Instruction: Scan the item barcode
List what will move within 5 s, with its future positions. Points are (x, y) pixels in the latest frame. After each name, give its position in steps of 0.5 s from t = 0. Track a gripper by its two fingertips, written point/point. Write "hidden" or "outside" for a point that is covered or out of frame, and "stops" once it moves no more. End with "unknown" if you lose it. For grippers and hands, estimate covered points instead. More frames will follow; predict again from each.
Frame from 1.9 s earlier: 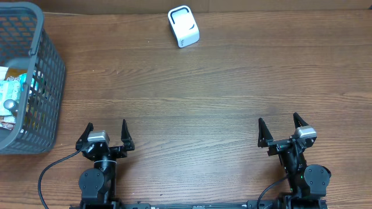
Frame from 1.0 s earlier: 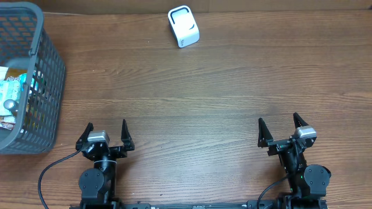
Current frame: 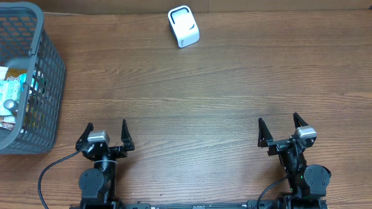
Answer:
robot's left gripper: (93, 124)/(124, 121) (93, 124)/(124, 121) (92, 124)/(123, 121) (92, 124)/(123, 121) (92, 124)/(123, 121) (92, 119)/(124, 118) (93, 113)/(132, 127) (87, 96)/(130, 113) (111, 84)/(143, 84) (132, 89)/(139, 87) (95, 67)/(127, 62)

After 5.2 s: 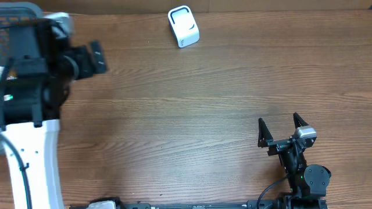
yellow bottle with silver cap: hidden (23, 111) (23, 111) (23, 111) hidden hidden hidden hidden hidden hidden (43, 32)
robot's left gripper: (58, 60)/(95, 50) outside outside/(20, 97) (6, 125)/(30, 103) (18, 120)/(33, 106) (19, 121)/(35, 106) (21, 122)/(36, 107) (25, 118)/(33, 110) (14, 110)/(21, 103) outside (32, 23)/(40, 16)

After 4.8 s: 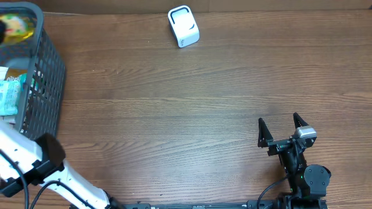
yellow bottle with silver cap: (14, 28) (86, 38) (159, 47) (192, 66) (191, 76) (210, 79) (219, 88) (224, 86) stops
robot's left gripper: outside/(1, 27) (86, 16)/(95, 13) (158, 41)/(168, 40) (188, 62)/(197, 62) (183, 72)/(192, 71) (203, 76)/(212, 75) (215, 86)/(224, 85) (219, 80)/(228, 81) (222, 76)/(230, 77) (221, 79)/(229, 80) (221, 83)/(229, 84)

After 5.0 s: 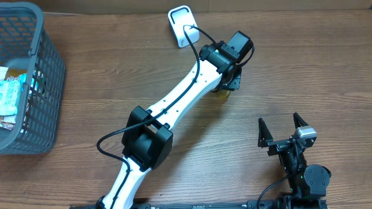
yellow bottle with silver cap: (224, 87) (224, 93) (224, 95) (226, 98) stops
robot's left gripper: (221, 83)/(229, 84) (219, 90)/(227, 91) (221, 91)/(229, 92) (221, 93)/(231, 94) (217, 92)/(235, 94) (216, 92)/(237, 94) (221, 92)/(232, 93) (215, 92)/(241, 94) (182, 40)/(214, 40) (54, 26)/(89, 11) outside/(8, 51)

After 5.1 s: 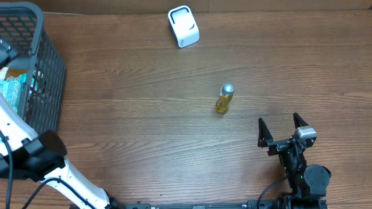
small white and green jar: (31, 84) (31, 84) hidden hidden hidden hidden hidden hidden (32, 69) (97, 76) (163, 83)
robot's left gripper: outside/(9, 61) (0, 98)/(26, 75) (18, 102)/(41, 82) (26, 99)/(46, 79) (25, 103)/(45, 82) (23, 98)/(43, 77) (37, 101)/(51, 85) (24, 91)/(36, 78) outside (99, 26)/(120, 19) (185, 71)/(205, 71)

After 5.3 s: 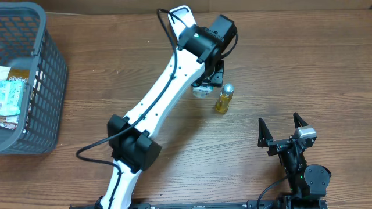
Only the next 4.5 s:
small white and green jar: (203, 88) (207, 88) (211, 89) (207, 90) (201, 92) (195, 95) (188, 98) (187, 99) (188, 100) (190, 94)
robot's left gripper: (196, 81)/(214, 82) (203, 83)/(220, 85) (205, 82)/(222, 84) (202, 83)/(220, 84) (185, 81)/(202, 81) (181, 79)/(198, 79) (180, 92)/(196, 92) (182, 94)/(197, 95) (182, 94)/(197, 94) (185, 86)/(201, 86)

